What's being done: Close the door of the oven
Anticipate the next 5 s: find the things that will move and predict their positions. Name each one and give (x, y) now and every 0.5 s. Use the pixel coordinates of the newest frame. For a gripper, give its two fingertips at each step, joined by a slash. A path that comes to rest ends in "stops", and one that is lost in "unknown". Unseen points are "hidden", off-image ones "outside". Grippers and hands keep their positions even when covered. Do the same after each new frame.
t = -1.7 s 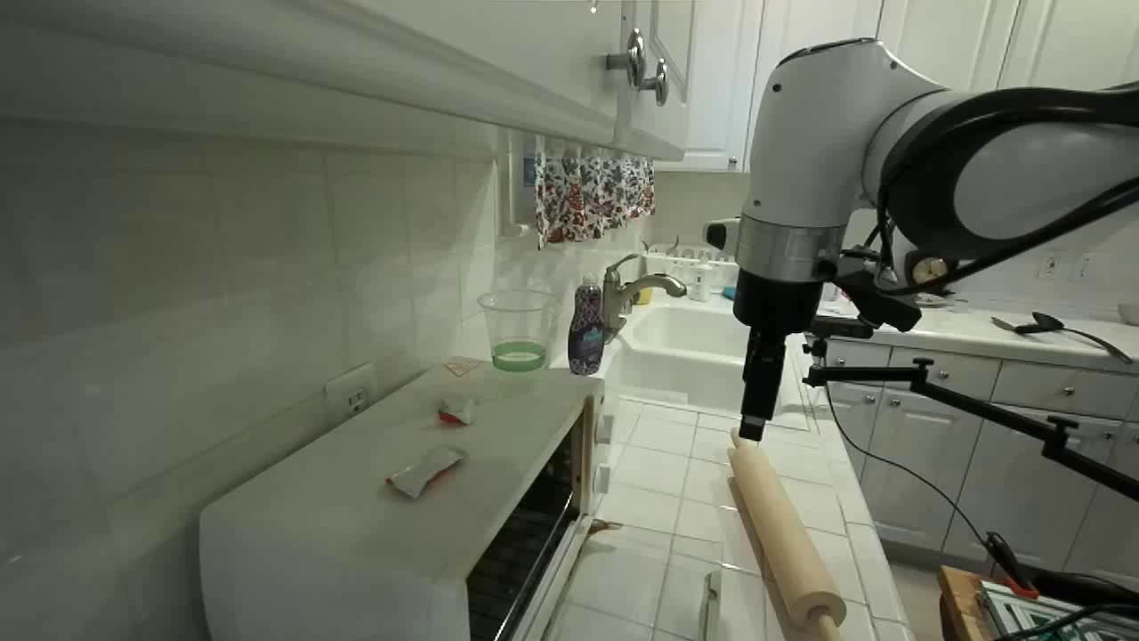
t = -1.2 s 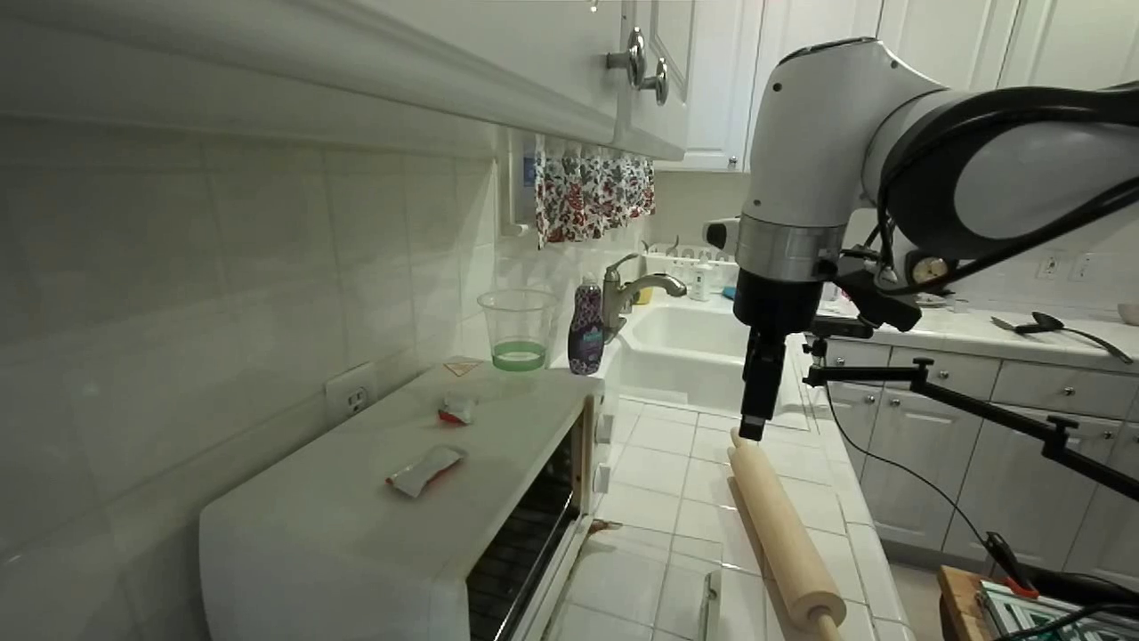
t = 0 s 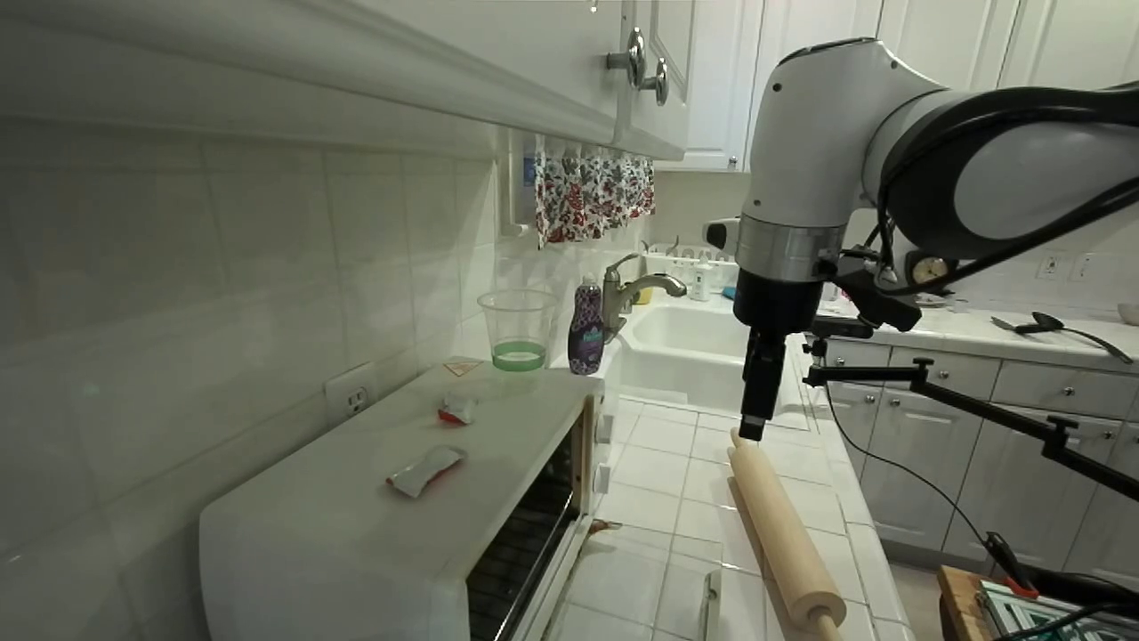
gripper: (753, 388)/(748, 433) (759, 420)/(724, 459) (778, 455)/(715, 480) (753, 497)/(664, 495) (751, 526)/(654, 518) (723, 538)/(627, 525) outside/(637, 628) outside outside outside/(704, 630) (758, 623)/(676, 584)

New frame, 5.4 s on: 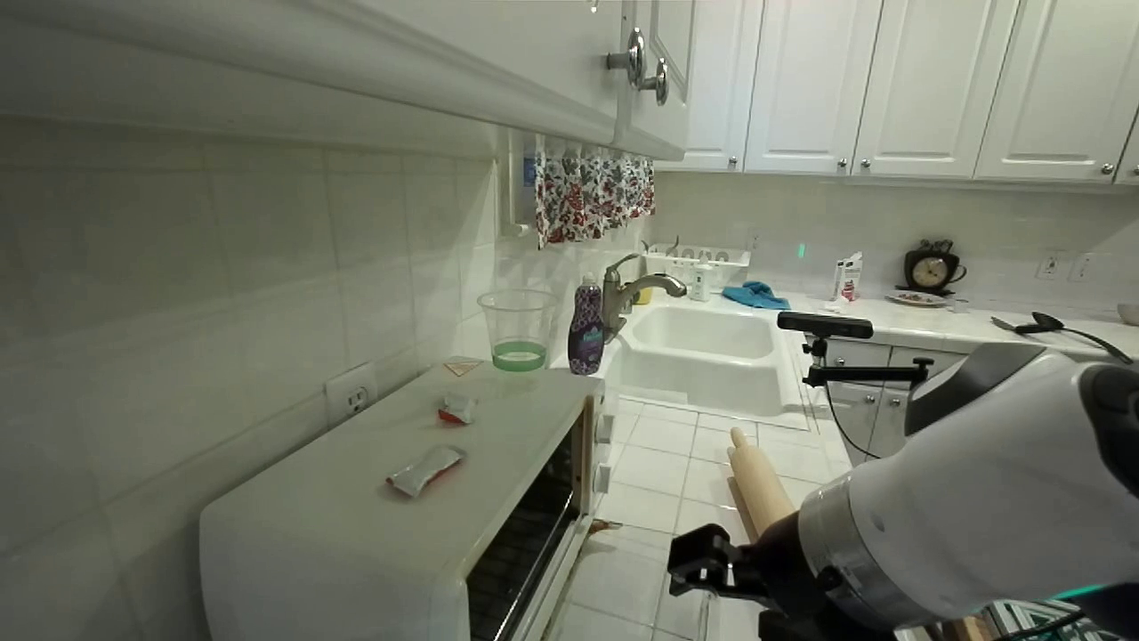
gripper: (755, 624)/(674, 585) (741, 624)/(664, 578) (731, 619)/(656, 571) outside/(645, 594) outside/(644, 627) outside/(642, 617) outside/(639, 608) outside/(638, 617) outside/(638, 611) outside/(637, 604) (711, 637)/(637, 585)

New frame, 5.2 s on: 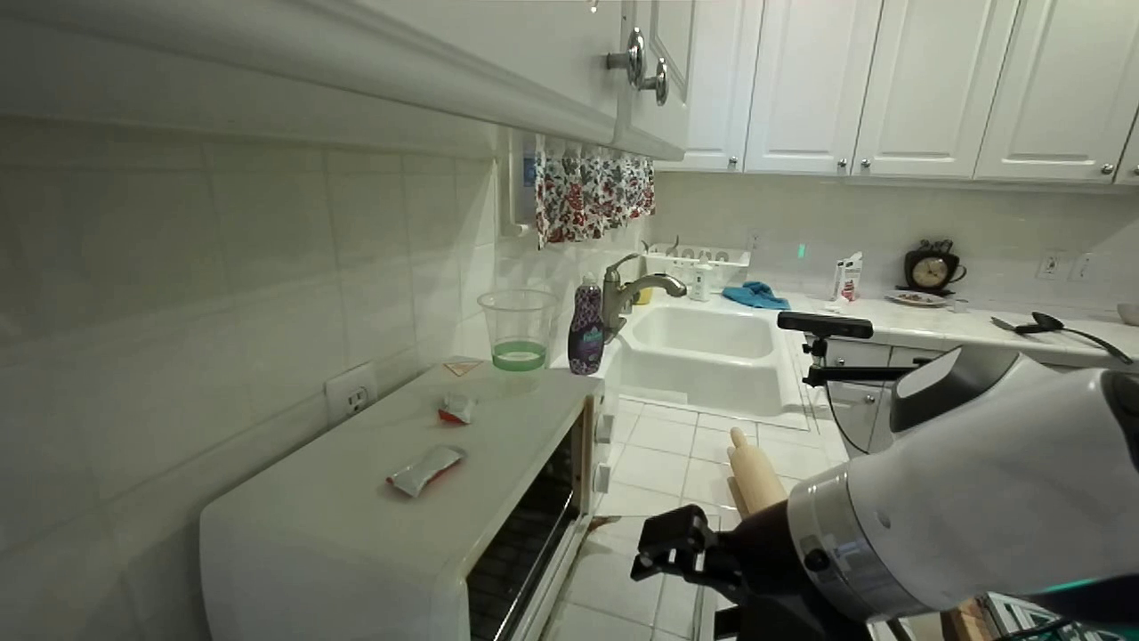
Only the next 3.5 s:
glass oven door with white handle: (625, 607) (623, 599) (618, 587) (605, 569) (569, 550) (541, 536) stops
gripper: (709, 624)/(636, 572) (705, 602)/(635, 551) (695, 552)/(630, 503) (679, 502)/(619, 454) (668, 464)/(612, 418) (662, 438)/(608, 395) (649, 466)/(589, 425) (680, 529)/(608, 497)

